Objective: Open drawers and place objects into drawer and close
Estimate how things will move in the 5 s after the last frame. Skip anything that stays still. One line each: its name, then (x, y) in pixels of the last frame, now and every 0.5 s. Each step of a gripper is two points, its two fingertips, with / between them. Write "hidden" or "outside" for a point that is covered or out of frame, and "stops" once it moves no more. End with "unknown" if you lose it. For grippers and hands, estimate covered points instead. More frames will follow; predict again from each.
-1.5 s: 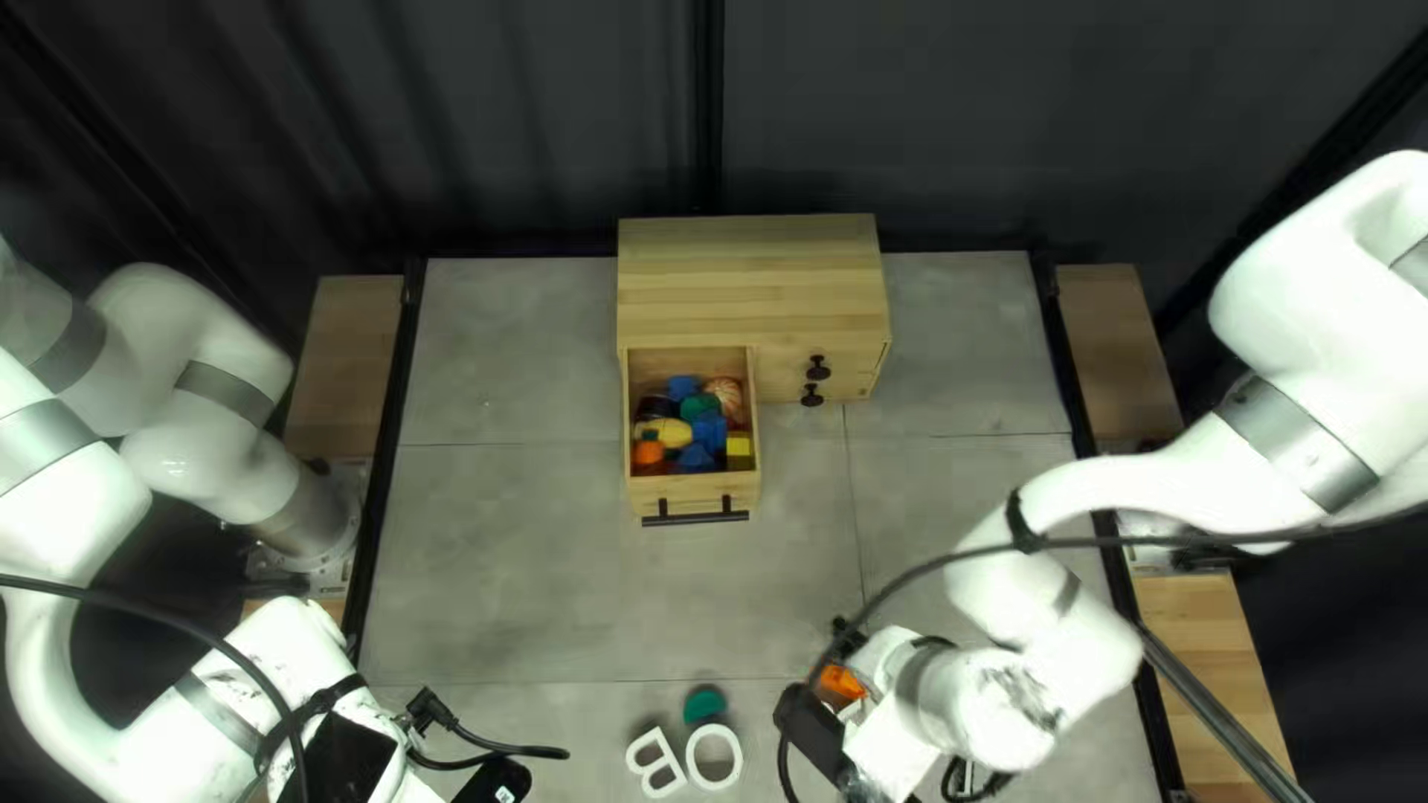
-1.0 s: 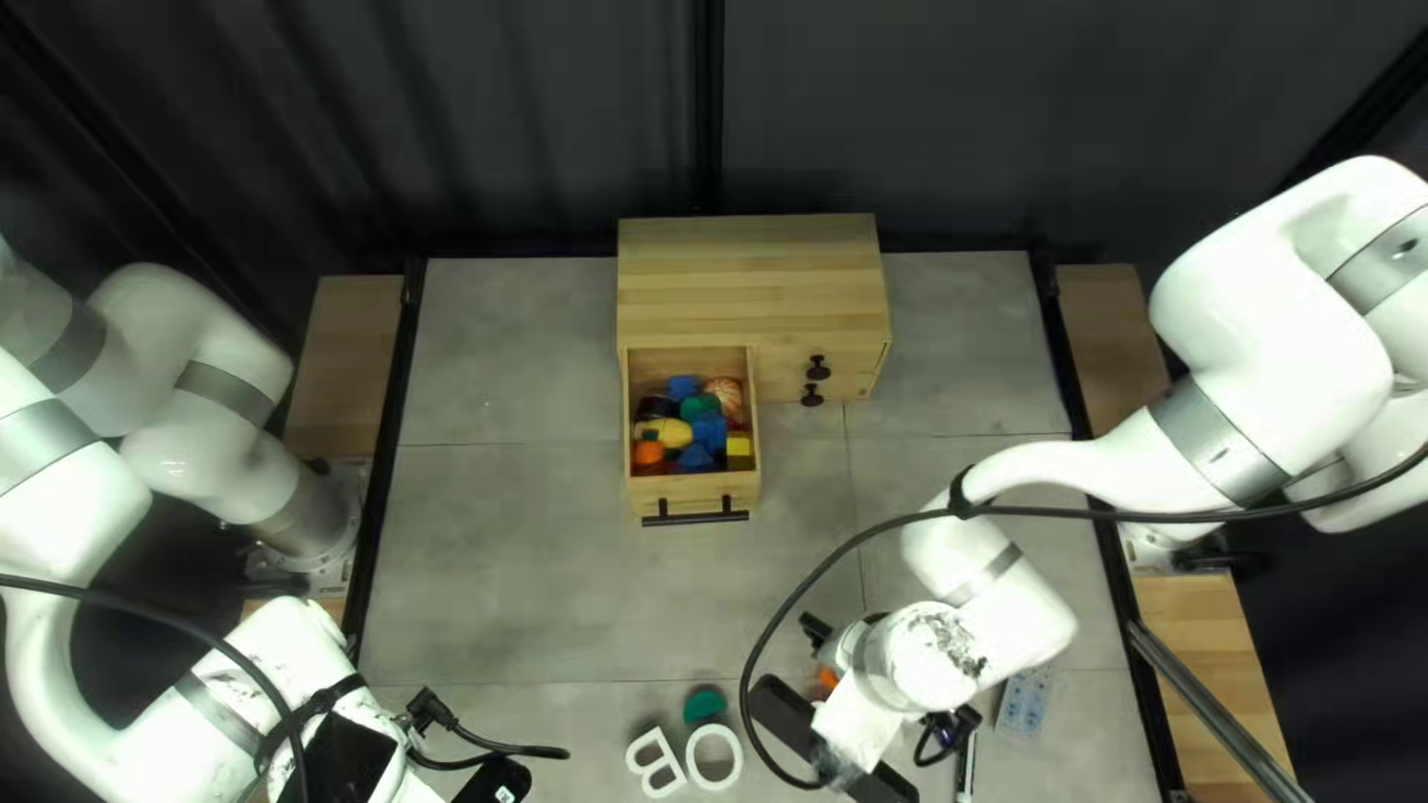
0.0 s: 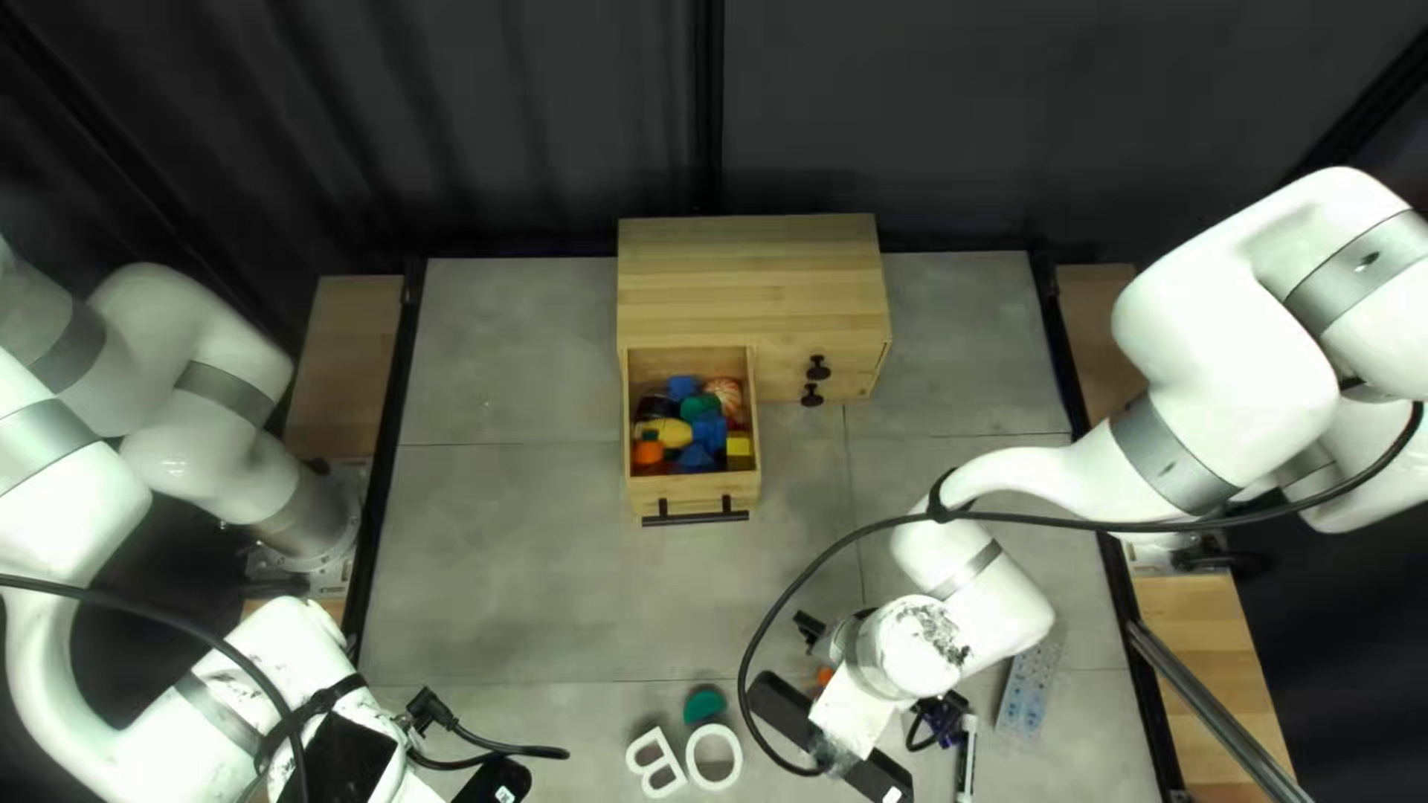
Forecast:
orange plastic letter: (843, 683) (843, 641) (843, 600) (799, 502) hidden hidden (678, 439) stops
right gripper: (826, 667)/(861, 700) (827, 626)/(860, 658) (829, 584)/(859, 616) (787, 485)/(812, 519) (708, 408)/(727, 445) (724, 439)/(737, 492) (843, 545)/(839, 610) (937, 649)/(903, 706) (945, 673)/(901, 723) (928, 681)/(889, 734) (924, 679)/(889, 732)

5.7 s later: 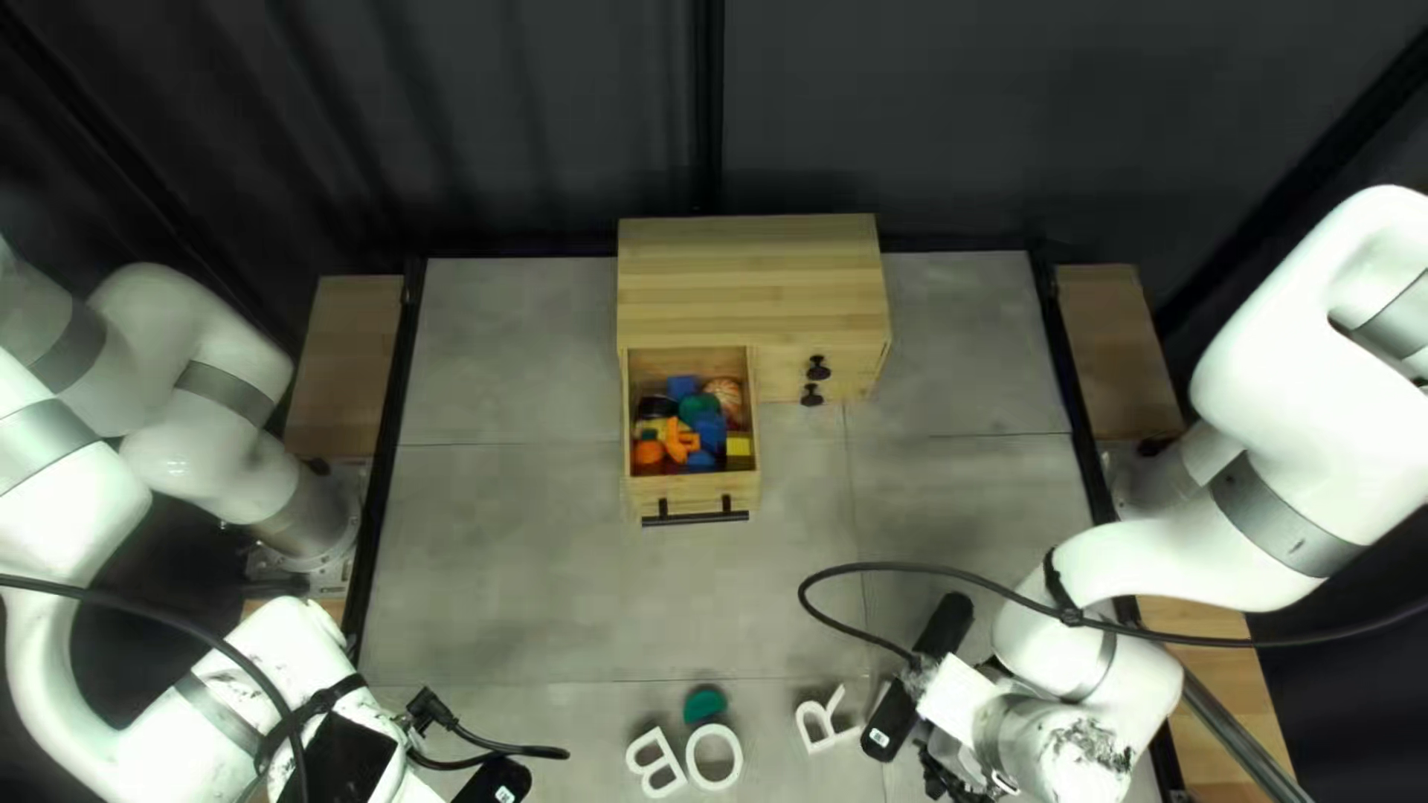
right gripper: (924, 680)/(890, 734) (910, 688)/(903, 742) (896, 695)/(916, 751) (884, 702)/(916, 756) (869, 694)/(908, 746) (864, 688)/(904, 737) (862, 685)/(902, 734) (861, 685)/(901, 734) (862, 681)/(902, 730) (864, 668)/(905, 718) (864, 654)/(907, 705)

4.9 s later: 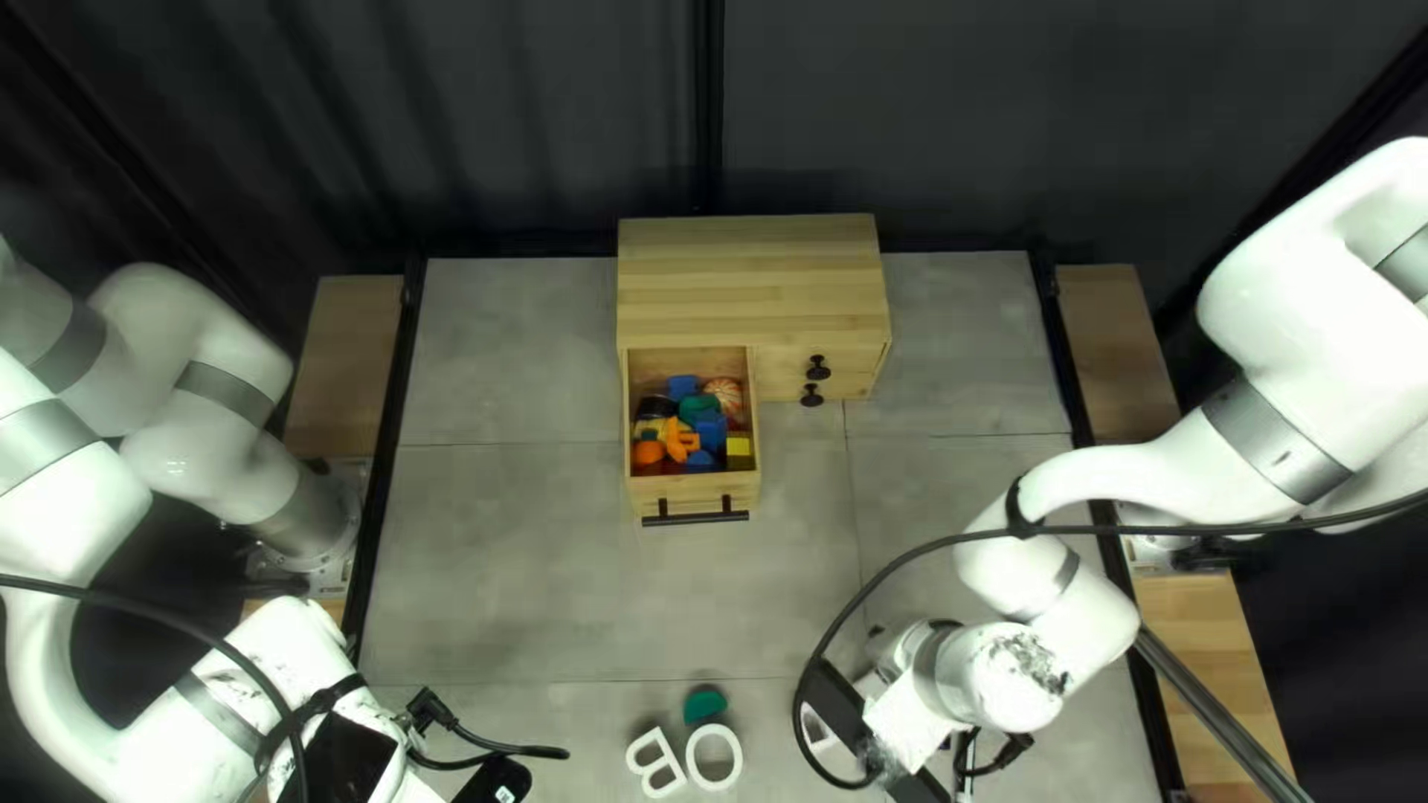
right gripper: (866, 654)/(908, 705) (860, 656)/(904, 706) (857, 659)/(900, 708) (863, 668)/(892, 704) (870, 632)/(894, 666) (815, 481)/(832, 516) (706, 418)/(716, 456) (677, 407)/(692, 466) (783, 489)/(801, 551) (905, 584)/(925, 645) (1027, 679)/(1049, 739)

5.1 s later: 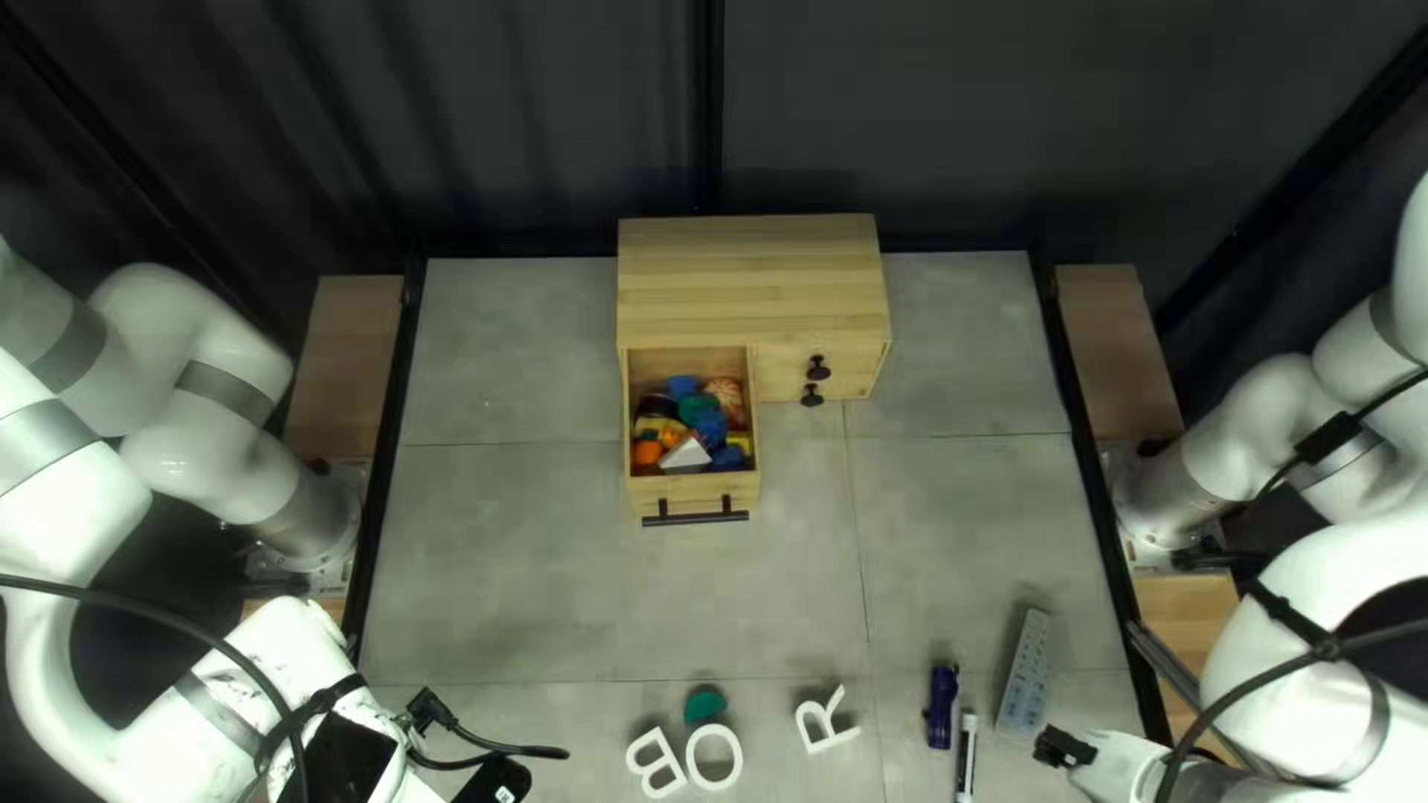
left gripper: outside outside outside outside (453, 623)/(518, 591) (474, 622)/(540, 595) (550, 614)/(621, 600) (567, 578)/(639, 566) (622, 588)/(694, 585) (641, 571)/(712, 568) (655, 552)/(727, 549)
right gripper: (1046, 694)/(1069, 754) (1061, 712)/(1084, 772) stops

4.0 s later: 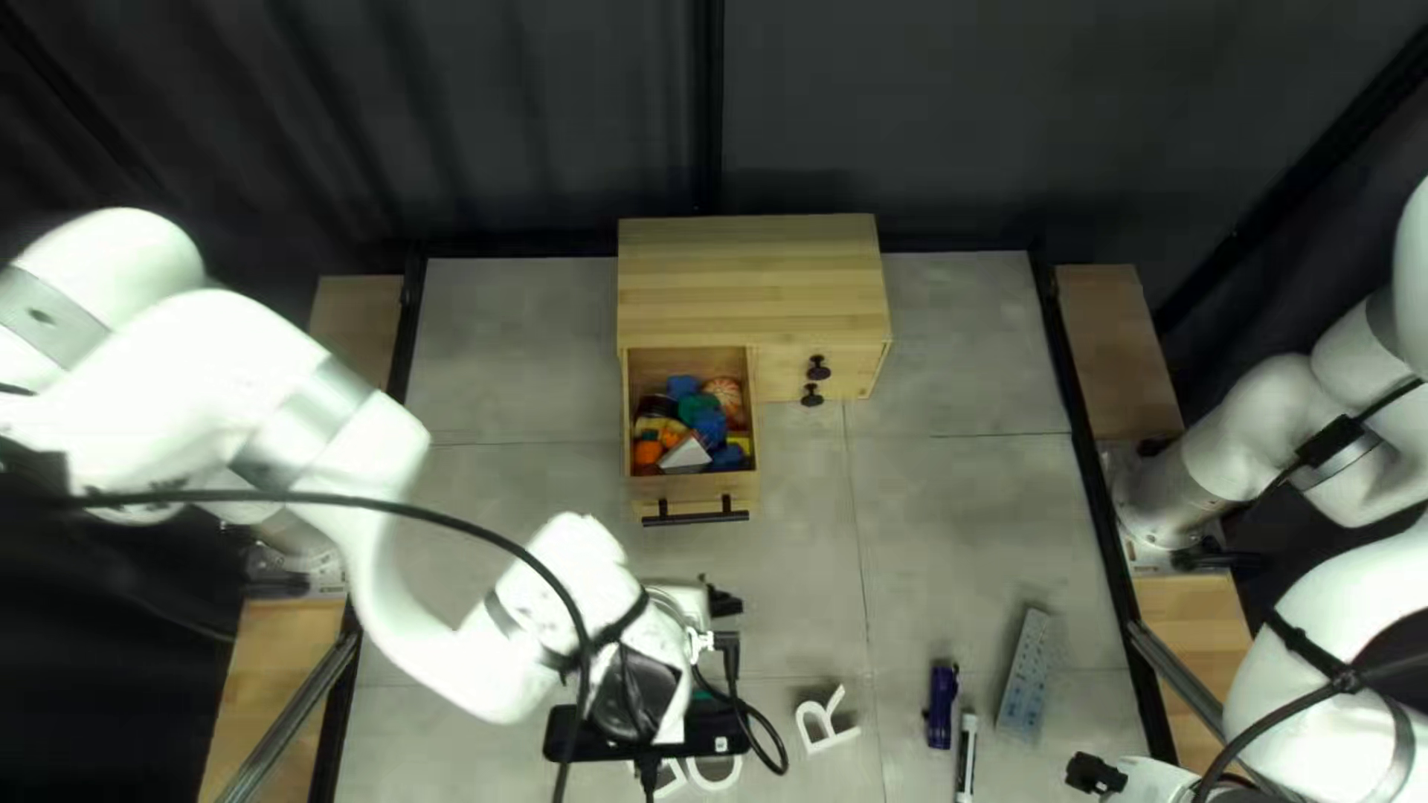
left gripper: (627, 589)/(698, 587) (642, 570)/(713, 567) (656, 551)/(728, 547) (671, 532)/(742, 527) (672, 524)/(743, 520) (677, 520)/(746, 513) (674, 510)/(743, 503) (674, 506)/(743, 499) (674, 502)/(743, 495) stops

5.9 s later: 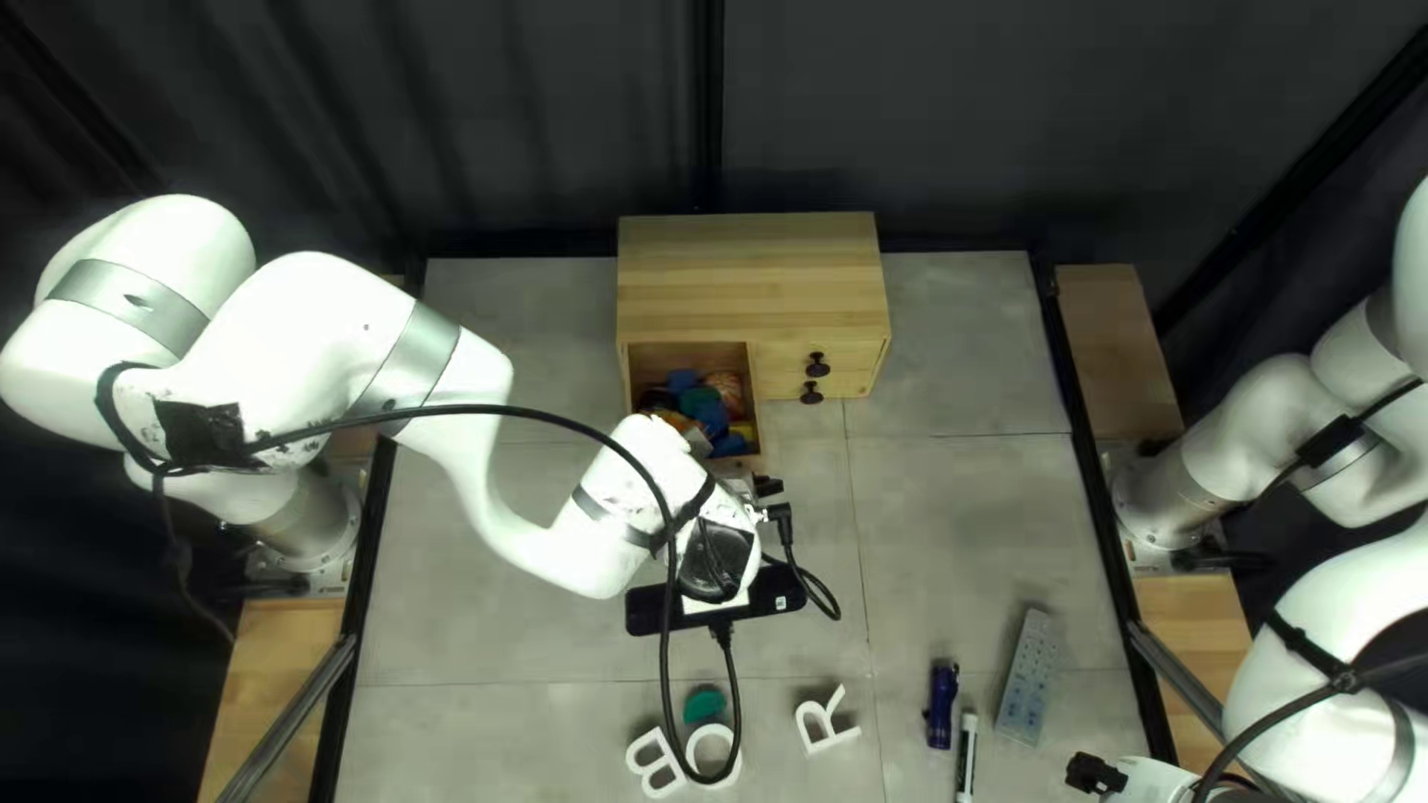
left gripper: (678, 484)/(747, 477) (686, 493)/(755, 484) (684, 495)/(753, 486) (681, 485)/(750, 478) (681, 478)/(750, 471) (670, 488)/(741, 483) (658, 485)/(729, 481) (654, 511)/(726, 511) (665, 506)/(736, 506) (658, 493)/(729, 493) (656, 491)/(727, 491)

